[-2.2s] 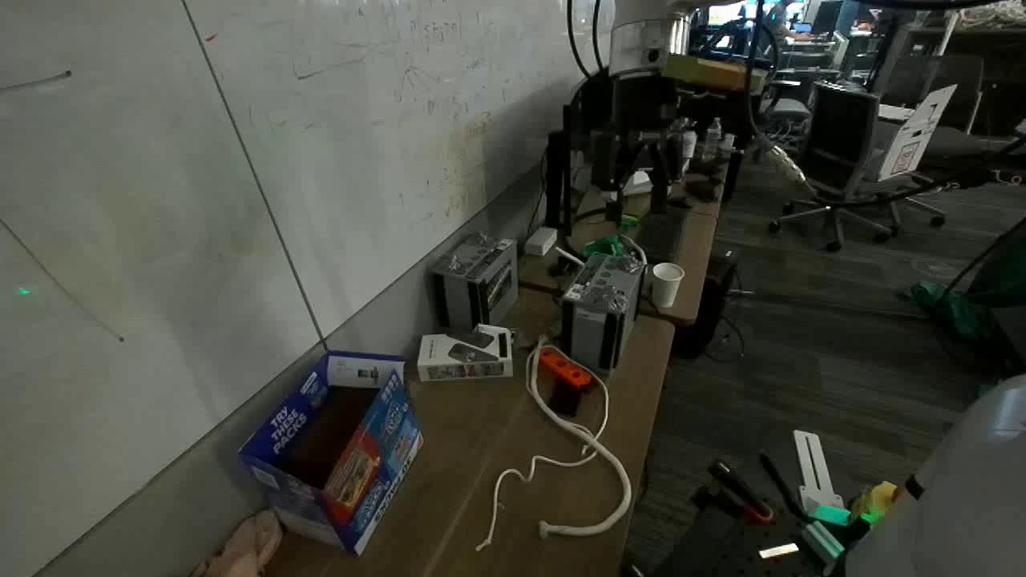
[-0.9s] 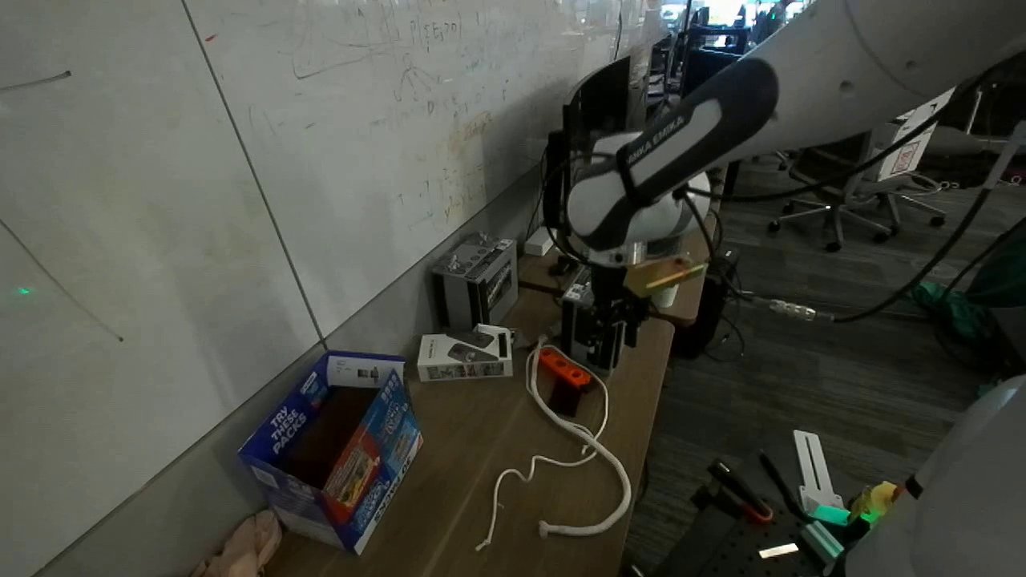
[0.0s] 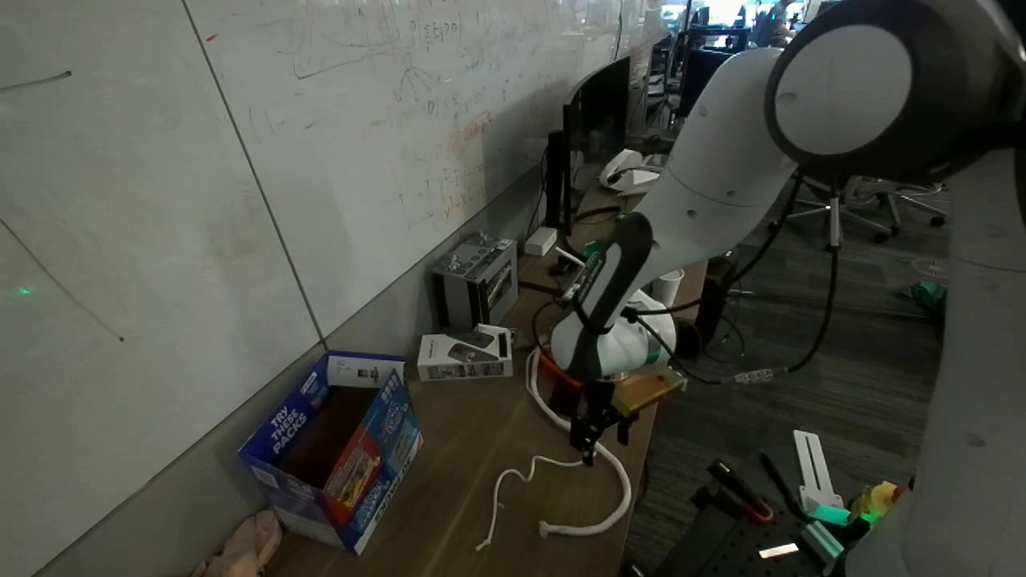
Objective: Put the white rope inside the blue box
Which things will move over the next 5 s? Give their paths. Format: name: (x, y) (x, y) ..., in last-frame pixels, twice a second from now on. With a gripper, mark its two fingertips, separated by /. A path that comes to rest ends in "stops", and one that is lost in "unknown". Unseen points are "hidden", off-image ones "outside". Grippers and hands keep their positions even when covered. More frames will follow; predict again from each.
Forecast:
thick white rope: (580, 439) (580, 439) (580, 439) (580, 439) (580, 439) (580, 439) (580, 439) (580, 438) (579, 435) (572, 416) (534, 371)
thin white cord: (550, 450) (550, 450) (550, 450) (550, 450) (550, 450) (550, 450) (549, 450) (547, 449) (541, 448) (535, 442) (516, 408)
gripper: (622, 442)/(591, 462) (620, 443)/(589, 461) (611, 433)/(578, 448) (611, 437)/(577, 449) (609, 434)/(573, 445) (611, 435)/(574, 444) (611, 435)/(577, 444) (599, 439)/(585, 442) (599, 436)/(594, 437) (582, 389)/(577, 392) (536, 330)/(531, 333)

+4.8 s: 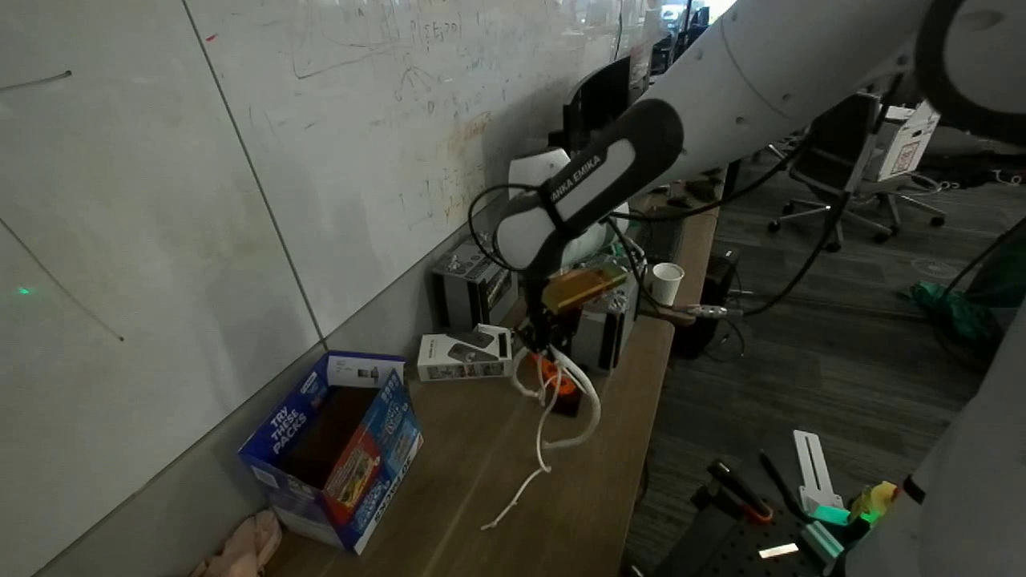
thick white rope: (563, 394) (489, 334) (392, 261) (317, 262) (261, 255) (223, 250) (258, 255) (278, 295) (290, 338) (303, 351) (316, 364)
thin white cord: (531, 434) (491, 367) (399, 305) (336, 317) (286, 312) (251, 307) (281, 305) (296, 328) (305, 362) (314, 371) (323, 380)
gripper: (556, 356)/(551, 359) (493, 281)/(486, 283) (390, 198)/(381, 197) (307, 195)/(296, 193) (231, 167)/(217, 163) (192, 148)/(177, 143) (236, 172)/(223, 168) (254, 215)/(242, 212) (267, 263)/(257, 261) (290, 292)/(280, 290) (295, 300)/(285, 299)

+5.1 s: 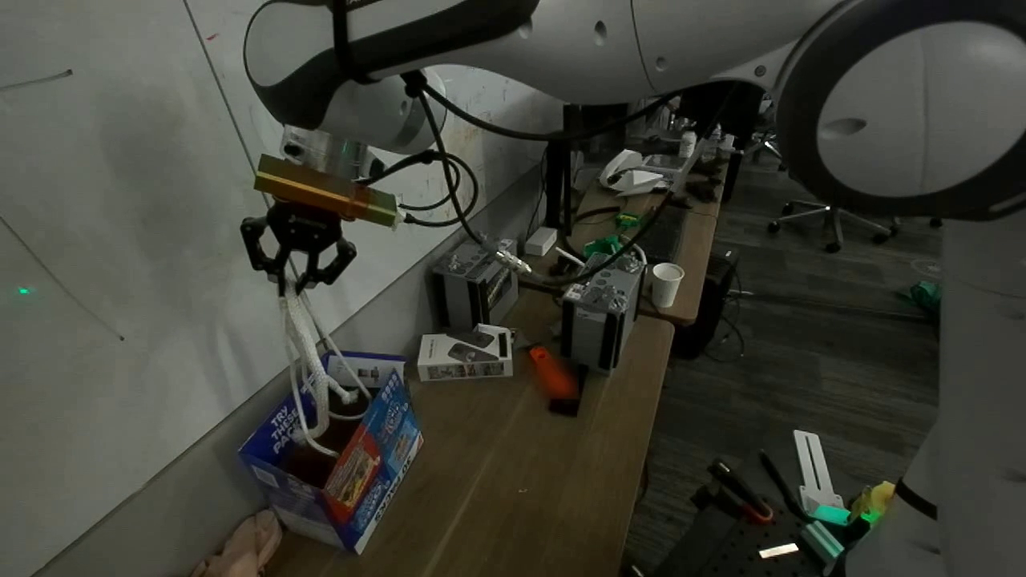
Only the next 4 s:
thick white rope: (317, 365) (325, 415) (332, 458) stops
thin white cord: (324, 381) (326, 427) (329, 466) stops
gripper: (295, 300)/(285, 299) (301, 298)/(283, 296) (346, 288)/(289, 283) (494, 246)/(438, 262) (605, 247)/(570, 269) (638, 259)/(610, 287) (668, 282)/(640, 312) (686, 284)/(658, 312) (689, 285)/(661, 313)

